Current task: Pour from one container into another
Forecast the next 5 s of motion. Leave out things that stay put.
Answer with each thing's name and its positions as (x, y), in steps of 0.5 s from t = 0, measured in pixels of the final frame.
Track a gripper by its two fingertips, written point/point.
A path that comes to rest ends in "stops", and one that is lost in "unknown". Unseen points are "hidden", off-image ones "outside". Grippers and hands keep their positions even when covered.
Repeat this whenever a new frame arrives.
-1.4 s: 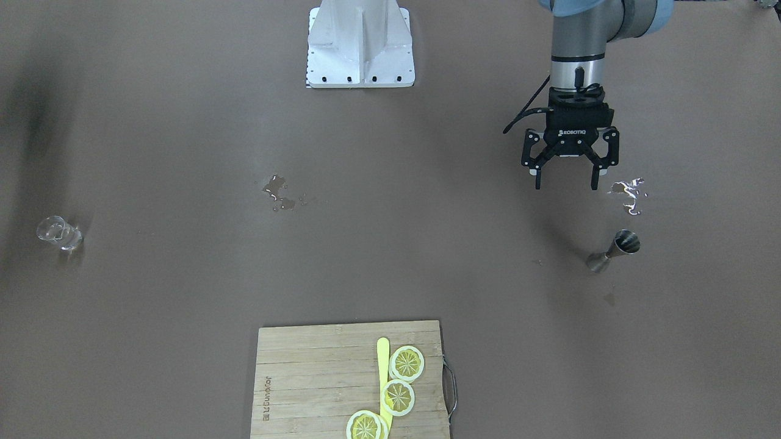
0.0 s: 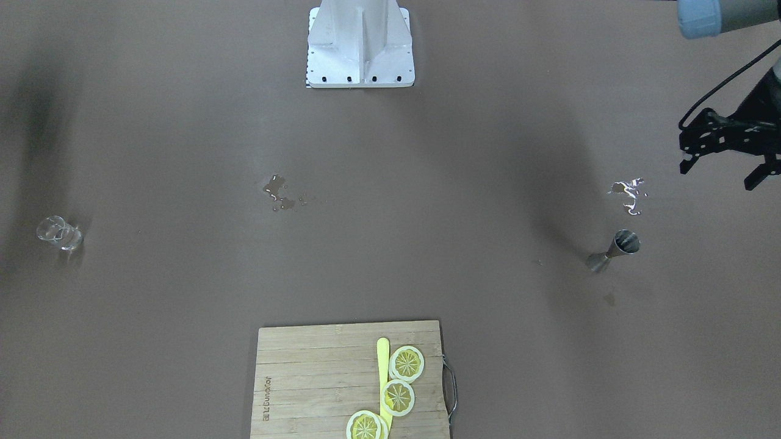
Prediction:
robot's left gripper: (742, 187)/(682, 172) outside/(751, 148) outside/(773, 131) outside/(780, 122) stops

